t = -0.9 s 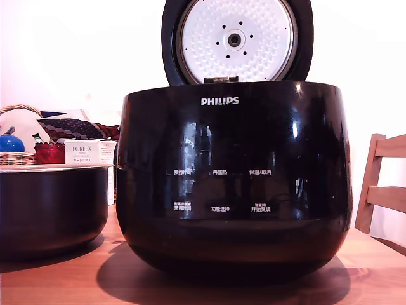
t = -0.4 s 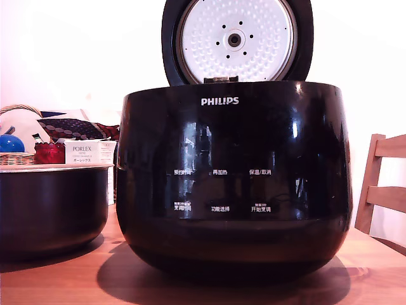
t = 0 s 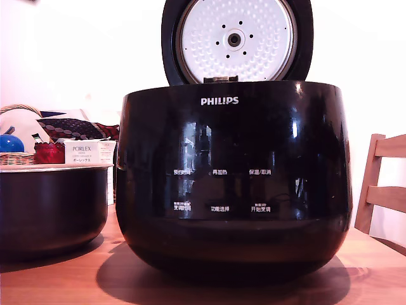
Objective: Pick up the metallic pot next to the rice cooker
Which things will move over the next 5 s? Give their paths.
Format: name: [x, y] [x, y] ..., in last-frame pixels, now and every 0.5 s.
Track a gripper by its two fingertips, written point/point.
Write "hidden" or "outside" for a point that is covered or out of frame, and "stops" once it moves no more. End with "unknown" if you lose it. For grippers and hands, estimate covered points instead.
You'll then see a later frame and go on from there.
black metal pot: [46, 211] [46, 211] [46, 211] [46, 211] [46, 211] [45, 211] [43, 209] [40, 207] [39, 194] [42, 133] [44, 97]
black robot gripper: outside outside outside [1, 125]/[0, 114] [4, 159]/[3, 149] [6, 181]/[8, 174] [5, 181]/[7, 176] [4, 181]/[7, 177] [2, 167]/[6, 165] [1, 99]/[3, 97] [0, 58]/[2, 56]

